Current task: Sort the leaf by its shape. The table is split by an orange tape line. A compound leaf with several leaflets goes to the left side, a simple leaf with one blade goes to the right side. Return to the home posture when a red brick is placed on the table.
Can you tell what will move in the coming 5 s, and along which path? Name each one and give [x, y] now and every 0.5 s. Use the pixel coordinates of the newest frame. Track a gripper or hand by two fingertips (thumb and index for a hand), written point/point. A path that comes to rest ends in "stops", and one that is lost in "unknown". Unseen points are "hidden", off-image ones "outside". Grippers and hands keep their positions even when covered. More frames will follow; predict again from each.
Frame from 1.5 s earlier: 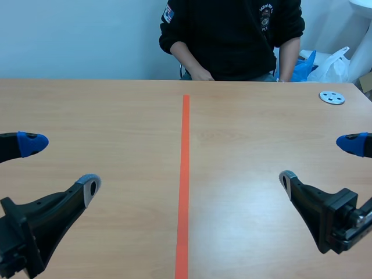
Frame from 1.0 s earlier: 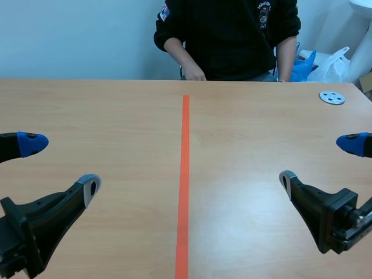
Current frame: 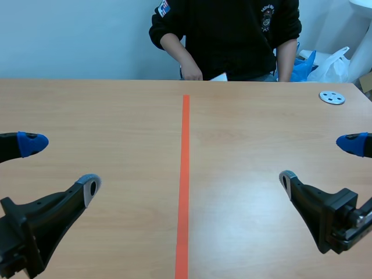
tall white card with a narrow leaf on a blue brick: [217, 86] [206, 113] [194, 140] [182, 167] [182, 167] [182, 167] [182, 167] [182, 167] [182, 167] [186, 170] [183, 148]
hand on the left: [203, 83]/[196, 88] [201, 114]/[188, 119] [199, 145]/[179, 150] [196, 176]/[170, 181] [206, 108]/[186, 112] [204, 81]/[192, 86] [199, 81]/[192, 87] stops
robot's left gripper: [47, 146]/[93, 176] [47, 146]/[93, 176] [47, 146]/[93, 176] [47, 146]/[93, 176] [47, 146]/[93, 176] [66, 153]/[108, 182] [120, 163]/[154, 188] [159, 157]/[190, 183] [175, 163]/[206, 192] [187, 172]/[194, 178] [189, 159]/[189, 159]

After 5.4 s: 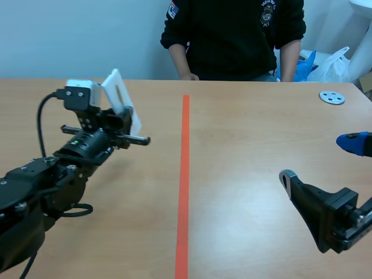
tall white card with a narrow leaf on a blue brick: [121, 104] [69, 127] [59, 135] stops
white card with a fern-like leaf on a pink brick: hidden hidden hidden hidden hidden hidden [195, 98] [183, 174] stops
hand on the left: [199, 81]/[192, 87] [200, 81]/[193, 87] [200, 81]/[193, 87] [216, 83]/[210, 89] outside [223, 83]/[217, 89] [189, 110]/[176, 112] [192, 166]/[166, 175] [213, 88]/[201, 93] [203, 83]/[195, 90] outside
robot's left gripper: [124, 109]/[124, 109] [68, 129]/[68, 129] [60, 137]/[63, 137] [48, 127]/[70, 126] [23, 65]/[63, 66] [72, 109]/[119, 127] [74, 143]/[125, 163] [74, 139]/[124, 160] [74, 139]/[124, 160] [74, 139]/[124, 160] [74, 140]/[125, 163]
robot's right gripper: [288, 172]/[341, 142] [288, 172]/[341, 142] [288, 172]/[341, 142] [288, 172]/[341, 142] [289, 171]/[342, 141] [304, 160]/[357, 131] [297, 168]/[346, 136] [298, 168]/[346, 136] [297, 172]/[346, 138] [251, 181]/[290, 148] [193, 180]/[228, 153]

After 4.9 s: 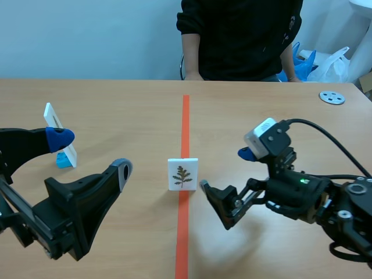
white card with a fern-like leaf on a pink brick: [183, 174] [183, 174] [179, 176] [232, 156] [284, 137] [317, 127] [319, 144] [320, 149] stops
hand on the left: outside outside outside outside outside [219, 81]/[212, 86] [230, 81]/[223, 86] [232, 82]/[225, 86] [222, 103]/[209, 108] [210, 130]/[189, 136] [198, 157]/[169, 164]
hand on the right: [298, 87]/[306, 89] outside outside outside outside [263, 84]/[267, 89] [254, 83]/[259, 88] [251, 83]/[256, 87] outside outside outside
robot's right gripper: [204, 182]/[239, 155] [160, 186]/[191, 159] [174, 187]/[184, 178] [194, 155]/[196, 153] [299, 108]/[303, 108] [317, 132]/[320, 132] [316, 149]/[325, 149] [316, 115]/[353, 118] [331, 98]/outside [322, 150]/outside [322, 150]/outside

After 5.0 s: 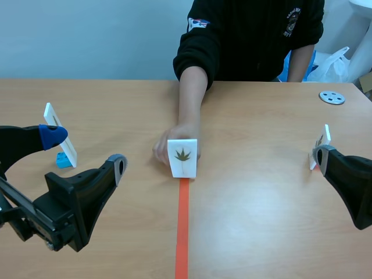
white card with a star-shaped leaf on a green brick: [183, 158] [182, 163] [182, 163] [182, 163] [182, 163] [182, 163] [183, 163] [184, 163] [186, 163] [128, 148] [78, 150]
hand on the left: [198, 157]/[169, 164] [222, 124]/[180, 134] [202, 80]/[195, 87] [204, 81]/[197, 87] [205, 81]/[198, 88] [205, 81]/[198, 88] [205, 81]/[198, 88] [205, 81]/[198, 88] [205, 81]/[198, 88] [202, 81]/[195, 86] [212, 81]/[206, 86]
hand on the right: outside outside [323, 87]/[333, 87] outside outside outside outside outside outside [302, 88]/[309, 92] [275, 78]/[281, 84]
robot's left gripper: [67, 137]/[120, 158] [69, 138]/[121, 159] [87, 155]/[128, 180] [120, 152]/[154, 172] [165, 147]/[196, 172] [174, 153]/[201, 170] [172, 153]/[200, 168] [182, 163]/[188, 166] [187, 162]/[187, 162] [130, 147]/[130, 147] [80, 150]/[81, 150]

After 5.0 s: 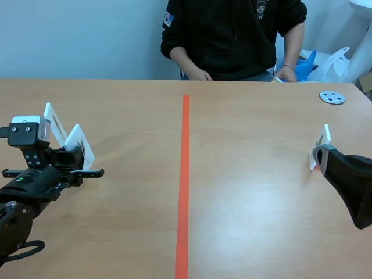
white card with a star-shaped leaf on a green brick: [78, 150] [73, 162] [74, 166] stops
white card with a round leaf on a yellow brick: hidden hidden hidden hidden hidden hidden [198, 78] [183, 158] [181, 179] stops
hand on the left: [212, 81]/[206, 86] [217, 83]/[211, 87] [218, 83]/[211, 88] [217, 83]/[210, 88] [211, 85]/[202, 90] [203, 88]/[192, 93] [195, 91]/[182, 95] [194, 155]/[167, 159] [205, 115]/[179, 125] [204, 91]/[190, 98] [208, 84]/[201, 90]
hand on the right: [275, 78]/[281, 84] [245, 82]/[250, 87] [237, 83]/[242, 88] [239, 84]/[243, 88] outside outside outside outside outside [303, 65]/[312, 66] [284, 72]/[288, 74]
robot's left gripper: [80, 150]/[81, 150] [72, 166]/[72, 166] [57, 162]/[82, 159] [51, 115]/[83, 115] [57, 116]/[116, 121] [58, 121]/[124, 133] [60, 123]/[125, 136] [60, 123]/[125, 137] [60, 125]/[125, 138] [67, 132]/[131, 148] [69, 133]/[133, 150]
robot's right gripper: [322, 149]/outside [323, 146]/outside [323, 146]/outside [323, 141]/outside [323, 141]/outside [318, 151]/[371, 134] [318, 150]/[371, 133] [319, 149]/[371, 132] [319, 149]/[371, 132] [311, 153]/[365, 131] [245, 171]/[286, 145]

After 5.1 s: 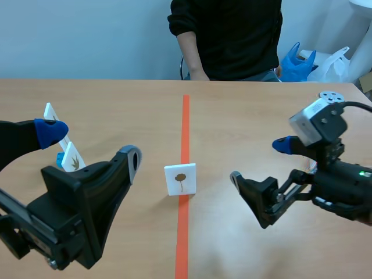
white card with a round leaf on a yellow brick: [181, 179] [181, 179] [180, 180] [174, 184] [196, 161] [247, 125] [314, 136] [325, 152] [324, 156] [318, 166] [319, 166]
hand on the right: [277, 74]/[280, 77] [277, 73]/[279, 76] [288, 76]/[292, 78] [296, 79]/[302, 81] [295, 80]/[301, 82] [294, 82]/[300, 83] outside [320, 83]/[327, 81] [313, 89]/[321, 90] outside outside
robot's left gripper: [69, 133]/[133, 150] [69, 133]/[133, 150] [69, 133]/[133, 150] [69, 131]/[133, 148] [69, 131]/[133, 148] [57, 126]/[121, 143] stops
robot's right gripper: [234, 175]/[272, 147] [180, 185]/[214, 156] [154, 205]/[181, 177] [167, 194]/[174, 187] [179, 162]/[182, 160] [244, 124]/[247, 123] [315, 147]/[319, 146] [321, 151]/[324, 151] [321, 158]/[325, 158] [316, 158]/[331, 160] [317, 98]/outside

